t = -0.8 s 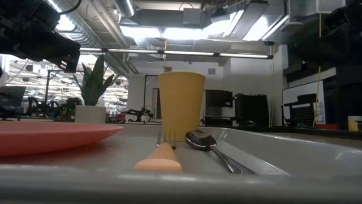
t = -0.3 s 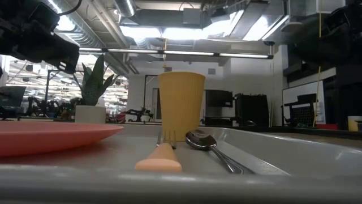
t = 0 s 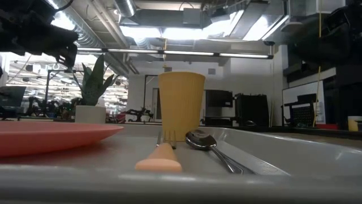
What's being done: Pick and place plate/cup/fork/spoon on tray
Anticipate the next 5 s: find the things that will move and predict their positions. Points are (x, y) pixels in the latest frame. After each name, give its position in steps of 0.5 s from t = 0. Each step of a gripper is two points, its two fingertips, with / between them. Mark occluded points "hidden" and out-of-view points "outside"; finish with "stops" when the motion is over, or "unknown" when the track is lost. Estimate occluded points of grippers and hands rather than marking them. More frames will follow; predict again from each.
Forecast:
robot's left gripper: (76, 38)/(76, 38) (91, 50)/(91, 50) stops

